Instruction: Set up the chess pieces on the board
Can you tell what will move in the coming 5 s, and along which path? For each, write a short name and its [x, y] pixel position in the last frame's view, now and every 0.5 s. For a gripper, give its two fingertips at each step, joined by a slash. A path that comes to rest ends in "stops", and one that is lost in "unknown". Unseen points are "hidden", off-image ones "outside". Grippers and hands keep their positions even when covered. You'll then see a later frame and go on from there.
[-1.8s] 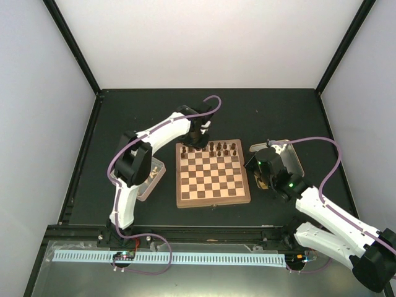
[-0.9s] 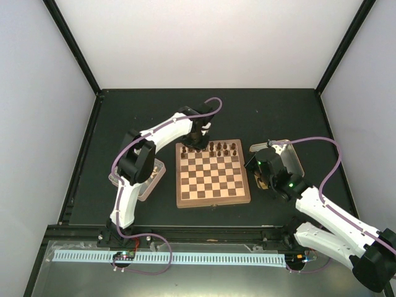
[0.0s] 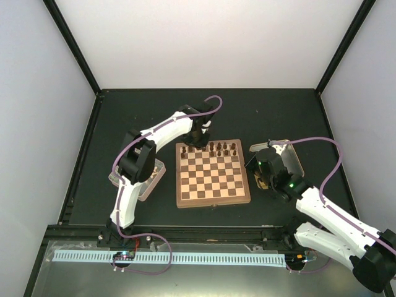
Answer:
dark chess pawn: hidden hidden [231, 148] [210, 148] [203, 149] [203, 151] [203, 151] [200, 152] [197, 153] [193, 154] hidden
left gripper: [201, 148]/[196, 148] [200, 145]/[195, 145] [197, 140]/[192, 136] [201, 144]/[203, 138] [203, 149]/[206, 144] [203, 151]/[206, 147] [205, 151]/[206, 148] [202, 153]/[203, 149] [198, 154]/[198, 151] [194, 156]/[194, 152] [192, 157]/[192, 152]
right gripper: [244, 166]/[246, 164] [245, 166]/[247, 164] [230, 151]/[232, 147] [209, 151]/[211, 147] [202, 153]/[204, 148] [202, 155]/[204, 150] [201, 156]/[205, 150] [206, 154]/[211, 147] [212, 152]/[220, 144] [219, 150]/[228, 141] [227, 153]/[234, 142]

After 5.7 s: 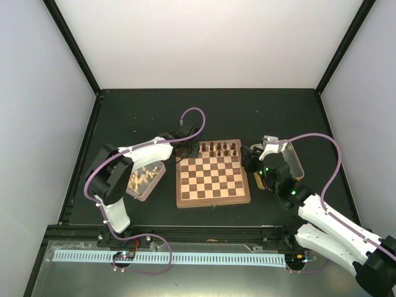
left gripper: [191, 157]/[190, 153] [191, 157]/[190, 153] [192, 157]/[189, 153] [192, 156]/[188, 152] [191, 153]/[188, 149] [188, 149]/[187, 143] [186, 150]/[190, 140] [184, 151]/[192, 138] stops
right gripper: [242, 162]/[242, 146] [241, 162]/[241, 146] [241, 162]/[241, 147] [243, 160]/[243, 145] [249, 155]/[251, 140] [257, 149]/[259, 136] [260, 145]/[259, 137] [264, 143]/[261, 137] [263, 144]/[261, 138] [259, 147]/[258, 140] [255, 150]/[256, 142]

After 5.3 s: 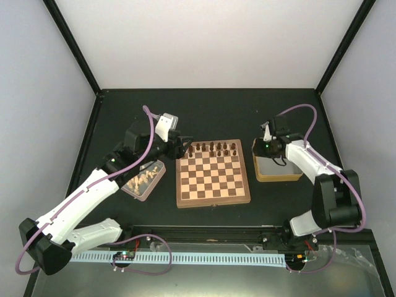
right gripper: [253, 151]/[255, 144] [266, 153]/[265, 147] [279, 156]/[275, 150] [279, 155]/[275, 149] [279, 154]/[275, 148] [280, 153]/[275, 147] [283, 153]/[278, 148] [284, 153]/[280, 148] [282, 153]/[279, 150] [274, 153]/[271, 150] [259, 149]/[259, 145]

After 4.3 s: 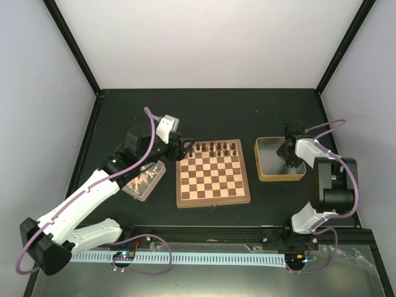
dark chess pawn: hidden hidden [244, 148] [223, 154] [213, 157] [213, 153] [213, 145] [211, 143] [210, 143] [211, 142] hidden
left gripper: [187, 151]/[195, 140] [190, 150]/[197, 141] [195, 150]/[200, 142] [206, 154]/[210, 149] [212, 157]/[214, 153] [211, 153]/[214, 149] [210, 148]/[212, 142] [209, 147]/[213, 140] [208, 149]/[213, 138] [196, 151]/[201, 140] [163, 154]/[158, 142]
right gripper: [280, 155]/[277, 152] [265, 151]/[264, 147] [244, 149]/[244, 146] [222, 156]/[223, 153] [212, 160]/[213, 156] [213, 156]/[214, 152] [213, 147]/[215, 143] [210, 145]/[212, 141] [209, 145]/[211, 141] [212, 151]/[213, 148] [208, 159]/[206, 156]

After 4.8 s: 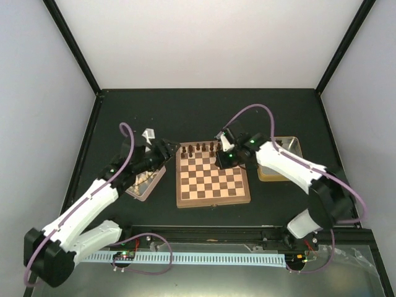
left gripper: [174, 153]/[180, 145] [157, 153]/[152, 139] [150, 150]/[148, 134] [150, 150]/[148, 134] [150, 150]/[148, 134] [150, 150]/[148, 134] [150, 150]/[148, 134] [148, 150]/[145, 132] [148, 150]/[147, 133] stops
right gripper: [216, 165]/[215, 161] [205, 158]/[203, 155] [203, 156]/[200, 154] [204, 154]/[200, 153] [205, 155]/[200, 153] [205, 155]/[200, 153] [204, 155]/[197, 153] [208, 156]/[202, 153] [208, 158]/[203, 153] [204, 161]/[199, 156] [205, 158]/[200, 155]

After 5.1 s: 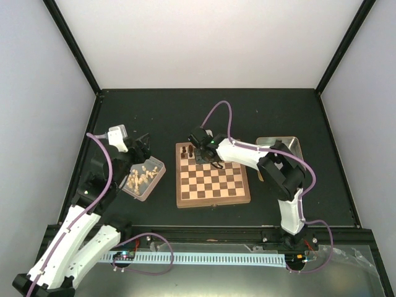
left gripper: [150, 150]/[149, 133] [150, 150]/[149, 133] [150, 151]/[150, 133] [153, 151]/[153, 134] [155, 151]/[155, 134] [155, 151]/[155, 134] [155, 151]/[155, 134] [155, 151]/[155, 134] [155, 151]/[155, 134] [156, 151]/[157, 135] [168, 155]/[174, 140]
right gripper: [205, 158]/[200, 155] [205, 157]/[200, 154] [222, 155]/[217, 150] [258, 153]/[254, 149] [274, 154]/[269, 149] [276, 149]/[270, 144] [278, 150]/[272, 144] [279, 150]/[274, 145] [280, 149]/[275, 145] [276, 146]/[273, 143] [257, 142]/[257, 136]

